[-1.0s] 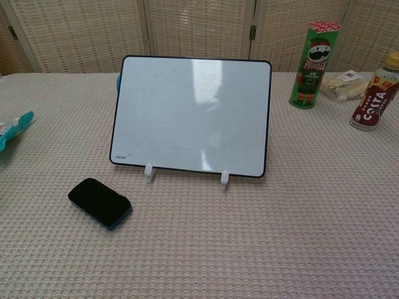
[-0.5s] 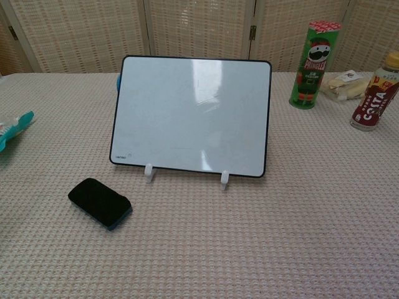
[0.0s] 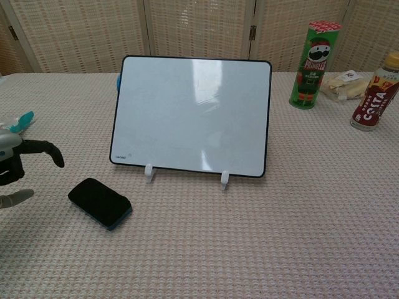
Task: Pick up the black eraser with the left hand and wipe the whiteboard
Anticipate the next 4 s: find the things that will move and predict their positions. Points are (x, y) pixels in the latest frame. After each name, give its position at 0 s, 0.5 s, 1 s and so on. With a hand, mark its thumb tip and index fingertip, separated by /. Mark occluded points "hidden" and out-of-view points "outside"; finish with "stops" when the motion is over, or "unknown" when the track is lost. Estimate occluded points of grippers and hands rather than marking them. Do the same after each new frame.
black eraser: (100, 204) (100, 204) (100, 204) (99, 204) (102, 191) (123, 137) (183, 120) (188, 126) (188, 129)
left robot hand: (33, 192)/(62, 166) (65, 202)/(97, 174) (80, 209)/(111, 182) (87, 211)/(112, 191) (92, 196)/(114, 178) (111, 146)/(130, 121) (170, 127)/(186, 102) (175, 133)/(191, 108) (173, 142)/(197, 100)

